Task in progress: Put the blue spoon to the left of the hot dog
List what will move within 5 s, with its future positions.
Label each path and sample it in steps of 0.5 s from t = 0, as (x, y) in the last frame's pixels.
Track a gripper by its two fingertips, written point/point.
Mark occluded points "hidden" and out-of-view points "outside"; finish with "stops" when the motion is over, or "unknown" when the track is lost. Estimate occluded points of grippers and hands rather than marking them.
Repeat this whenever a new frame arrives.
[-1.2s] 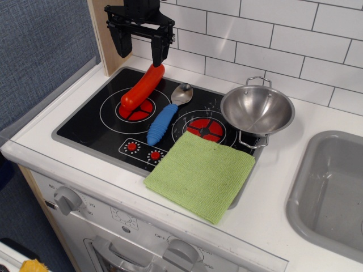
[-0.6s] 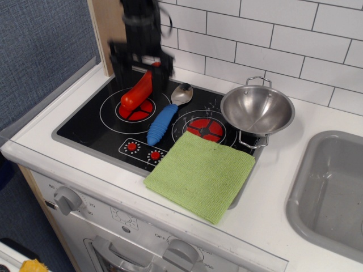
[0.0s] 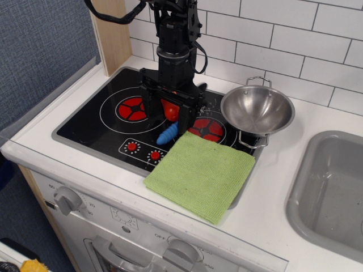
blue-handled spoon: (183, 117) (174, 115) (170, 114) (170, 114) (170, 114) (169, 110) (167, 88) (156, 64) (126, 49) (119, 67) (120, 70)
red hot dog: (172, 97) (164, 94) (160, 90) stops
black robot gripper: (151, 121)/(184, 134) (141, 110)/(175, 121) (130, 98)/(164, 108) (129, 93)/(163, 104) (132, 117)/(167, 128) (136, 125)/(169, 134) (140, 104)/(165, 112) (135, 80)/(153, 85) (105, 63)/(123, 67) (98, 77)/(116, 81) (90, 71)/(115, 77)

